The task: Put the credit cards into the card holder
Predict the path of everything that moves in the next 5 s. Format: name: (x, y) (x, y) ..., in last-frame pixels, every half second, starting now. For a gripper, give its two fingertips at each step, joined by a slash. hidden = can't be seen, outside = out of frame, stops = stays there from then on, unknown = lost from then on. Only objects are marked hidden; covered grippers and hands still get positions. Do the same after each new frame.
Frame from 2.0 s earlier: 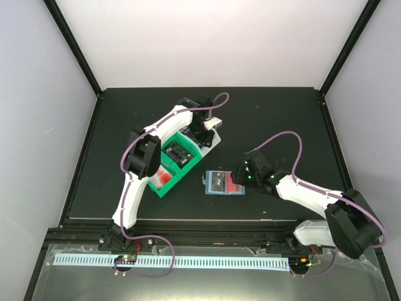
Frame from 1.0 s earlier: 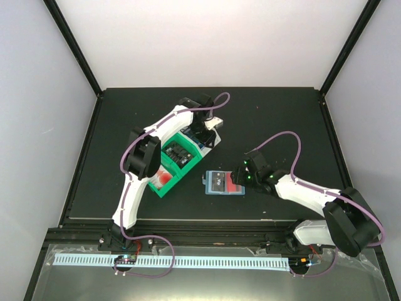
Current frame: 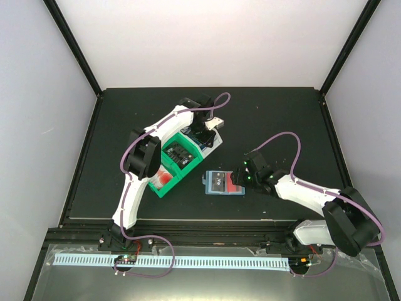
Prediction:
blue credit card: (197, 137) (197, 137) (197, 137) (197, 137) (198, 138) (199, 138) (200, 139) (201, 139) (204, 141) stops

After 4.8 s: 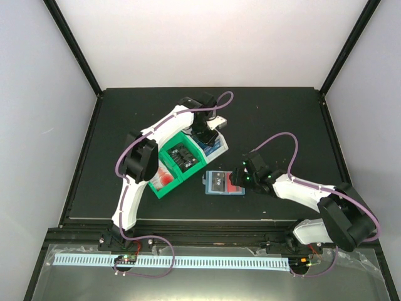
blue credit card: (206, 142) (206, 142) (210, 158) (213, 175) (216, 180) (218, 181) (221, 182) (221, 182) (222, 181) (225, 183) (230, 184)
robot's left gripper: (212, 146)/(213, 146) (212, 146)/(212, 146) (205, 135)/(206, 136) (212, 176)/(212, 176) (215, 177)/(215, 177) (218, 180)/(218, 180) (222, 183)/(222, 182) (220, 181)/(220, 181) (221, 180)/(222, 180) (224, 183)/(224, 183) (225, 187)/(230, 186)
robot's right gripper: (230, 177)/(242, 179) (230, 176)/(242, 179) (232, 169)/(244, 172) (241, 180)/(254, 181) (237, 185)/(250, 186) stops

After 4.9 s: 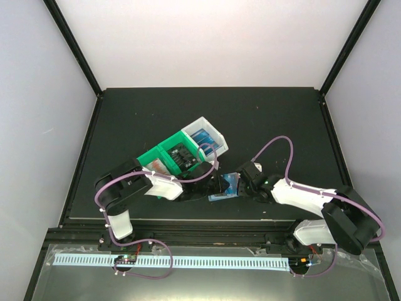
robot's left gripper: (225, 186)/(229, 185) (220, 188)/(229, 188) (216, 189)/(228, 190) (220, 189)/(230, 191) (226, 195)/(232, 196) (221, 187)/(231, 189) (210, 192)/(214, 193) (206, 197)/(210, 197) (202, 196)/(209, 197) (195, 184)/(205, 185) (174, 173)/(192, 174)
robot's right gripper: (238, 187)/(249, 189) (238, 186)/(250, 187) (234, 187)/(247, 189) (230, 188)/(242, 189) (230, 187)/(242, 188) (233, 186)/(246, 187) (222, 187)/(237, 185) (224, 189)/(240, 186) (224, 186)/(240, 185) (217, 185)/(232, 184) (210, 184)/(228, 182)

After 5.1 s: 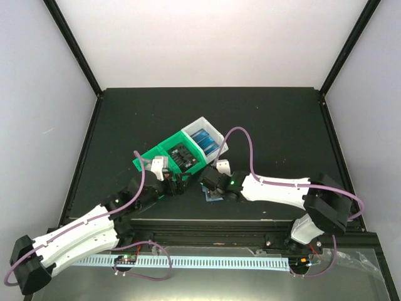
robot's left gripper: (172, 173)/(191, 174) (171, 179)/(188, 179) (170, 180)/(187, 181) (169, 182)/(186, 183) (169, 182)/(186, 183) (173, 185)/(189, 186) (179, 187)/(194, 190) (183, 187)/(198, 189) (200, 188)/(213, 191) (213, 186)/(223, 188) (213, 189)/(223, 191)
robot's right gripper: (211, 186)/(229, 184) (205, 185)/(222, 182) (196, 185)/(207, 184) (198, 185)/(205, 184) (200, 182)/(200, 182) (203, 179)/(203, 179) (219, 175)/(219, 175) (237, 177)/(238, 177) (249, 184)/(251, 185) (243, 174)/(253, 176) (236, 180)/(238, 180)

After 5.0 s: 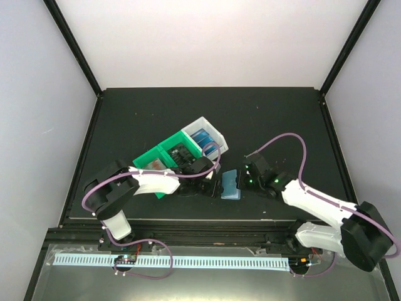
light blue card holder: (231, 185) (230, 186) (230, 186) (231, 183) (231, 172) (240, 147) (239, 144) (242, 143) (245, 136) (234, 143) (229, 145)
robot's left gripper: (213, 189)/(223, 191) (215, 187)/(225, 190) (217, 188)/(227, 189) (222, 187)/(227, 187) (226, 174)/(228, 175) (230, 147)/(231, 151) (234, 142)/(234, 145) (232, 137)/(235, 148) (202, 124)/(222, 146) (223, 149)/(228, 149) (220, 148)/(221, 148)
robot's right gripper: (236, 179)/(239, 180) (240, 185)/(242, 185) (238, 185)/(241, 185) (236, 184)/(239, 185) (242, 166)/(254, 169) (261, 144)/(269, 152) (249, 144)/(253, 155) (245, 148)/(245, 149) (248, 143)/(249, 143) (237, 150)/(238, 151) (233, 155)/(236, 157)

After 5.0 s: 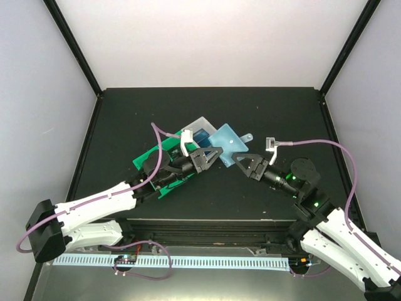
light blue card holder: (229, 145) (233, 184) (229, 194) (228, 198) stops
robot's left gripper: (220, 149)/(221, 148) (226, 185)/(227, 185) (222, 195)/(228, 196) (210, 196)/(219, 198) (211, 200)/(220, 203) (211, 200)/(220, 203) (214, 200)/(221, 202) stops
robot's right gripper: (233, 156)/(237, 158) (246, 177)/(259, 181) (248, 188)/(262, 192) (241, 193)/(250, 194) (244, 195)/(246, 195) (241, 195)/(241, 195) (234, 196)/(234, 196) (230, 192)/(230, 192) (229, 193)/(229, 193) (229, 193)/(229, 193) (232, 192)/(232, 192)

